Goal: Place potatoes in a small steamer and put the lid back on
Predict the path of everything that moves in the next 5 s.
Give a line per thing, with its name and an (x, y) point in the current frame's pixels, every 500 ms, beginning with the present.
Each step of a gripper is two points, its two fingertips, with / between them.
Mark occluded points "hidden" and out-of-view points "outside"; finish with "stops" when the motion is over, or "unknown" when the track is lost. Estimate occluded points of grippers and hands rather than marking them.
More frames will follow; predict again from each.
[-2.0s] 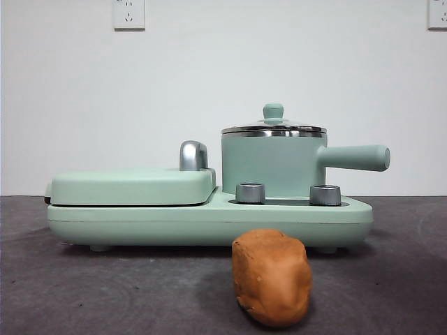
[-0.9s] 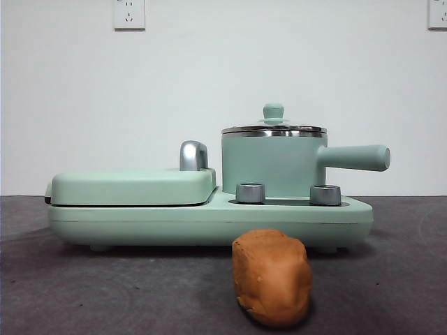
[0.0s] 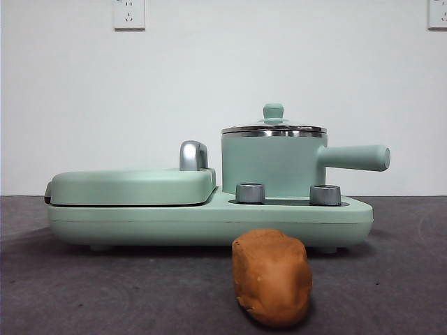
glass lid with green knob: (274, 122) (274, 122) (274, 122) (274, 122) (274, 122) (274, 122) (274, 122) (274, 122) (276, 123) (277, 120) (265, 95)
left gripper: outside outside (170, 16)/(202, 7) (226, 63)/(263, 39) (250, 89)/(288, 74) (258, 111)/(295, 101) (260, 114)/(296, 106) (265, 117)/(293, 114) (271, 119)/(288, 116) (274, 117)/(288, 114) (261, 87)/(276, 83)

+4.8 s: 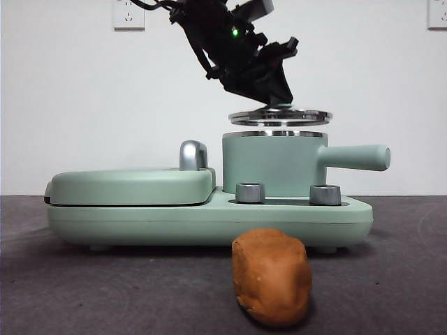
glass lid with green knob: (280, 111) (246, 75) (214, 44) (193, 32) (190, 32) (186, 33) (181, 34) (180, 34) (179, 35) (181, 34) (216, 38)
orange-brown potato: (272, 277) (272, 277) (272, 277) (272, 277) (273, 276) (269, 210) (273, 111) hidden hidden hidden hidden
left gripper: (275, 105)/(291, 102) (244, 65)/(258, 60) (213, 32)/(228, 26) (193, 20)/(208, 13) (190, 20)/(206, 13) (187, 20)/(202, 14) (181, 22)/(197, 16) (180, 22)/(196, 16) (180, 23)/(196, 17) (182, 23)/(198, 17) (216, 26)/(230, 20)
right gripper: outside outside outside (297, 89)/(376, 136) (243, 218)/(325, 229) (237, 218)/(305, 210) (252, 116)/(298, 111) (260, 120)/(299, 119) (273, 89)/(312, 93) (306, 0)/(339, 10) outside

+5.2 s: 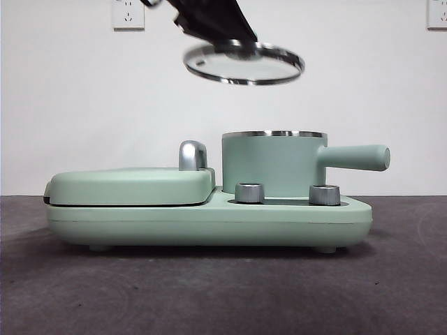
glass lid with green knob: (244, 60) (268, 89) (277, 107) (274, 115) (268, 114) (271, 117) (270, 121) (274, 122) stops
left gripper: (244, 47)/(256, 40) (271, 78)/(279, 72) (281, 99)/(287, 92) (278, 107)/(283, 101) (272, 105)/(277, 99) (275, 108)/(280, 102) (276, 114)/(281, 109) (279, 118)/(285, 112) (280, 118)/(286, 112) (261, 101)/(290, 86) (216, 10)/(242, 0)

